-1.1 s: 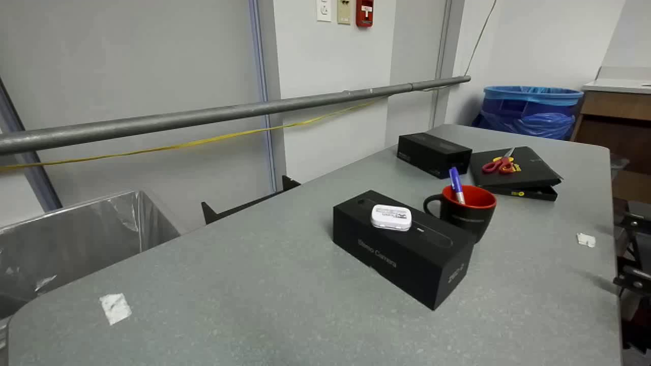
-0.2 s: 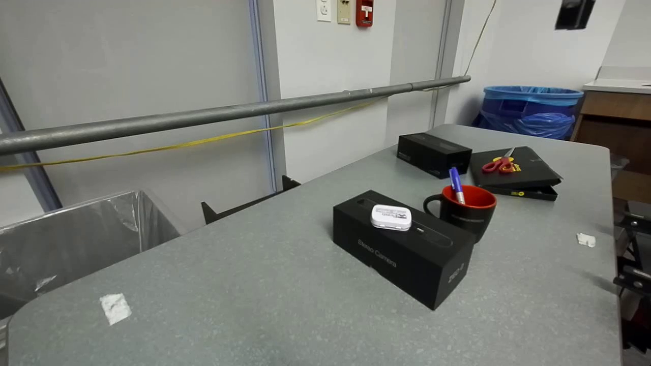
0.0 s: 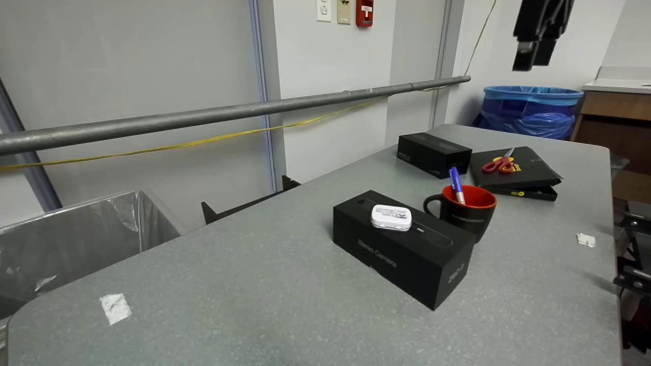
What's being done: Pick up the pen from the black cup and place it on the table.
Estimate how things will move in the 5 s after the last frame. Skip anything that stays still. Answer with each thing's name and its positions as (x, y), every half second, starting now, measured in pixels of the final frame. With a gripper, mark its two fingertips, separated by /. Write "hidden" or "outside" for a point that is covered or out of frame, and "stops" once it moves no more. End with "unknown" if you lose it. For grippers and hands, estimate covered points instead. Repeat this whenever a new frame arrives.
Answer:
white marker pen with blue cap: (461, 199) (461, 199) (461, 199) (461, 199) (461, 199) (461, 199) (461, 199) (461, 199) (461, 199) (459, 199) (463, 181)
gripper: (539, 64)/(521, 69) (528, 79)/(508, 86) (517, 93)/(494, 102) (486, 132)/(459, 147) (472, 143)/(441, 160) (463, 154)/(430, 172) (461, 163)/(429, 181) (455, 170)/(418, 181) (457, 177)/(424, 185) (450, 183)/(440, 185) (452, 172)/(446, 173)

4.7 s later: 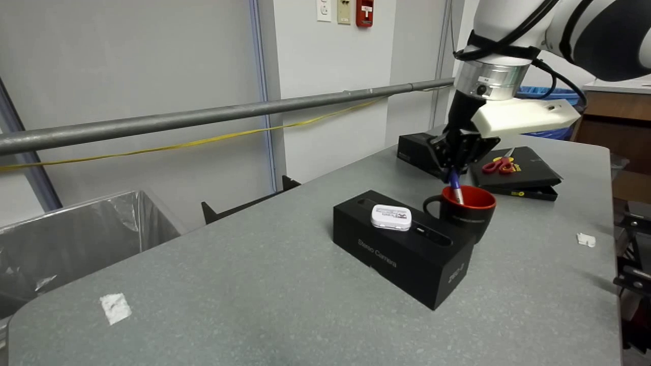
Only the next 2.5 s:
white marker pen with blue cap: (459, 198) (466, 166) (492, 142) (477, 160) (461, 182) (457, 191)
gripper: (450, 179)/(444, 180) (455, 154)/(449, 154) (488, 123)/(482, 124) (472, 150)/(466, 151) (444, 168)/(436, 171) (444, 155)/(418, 163)

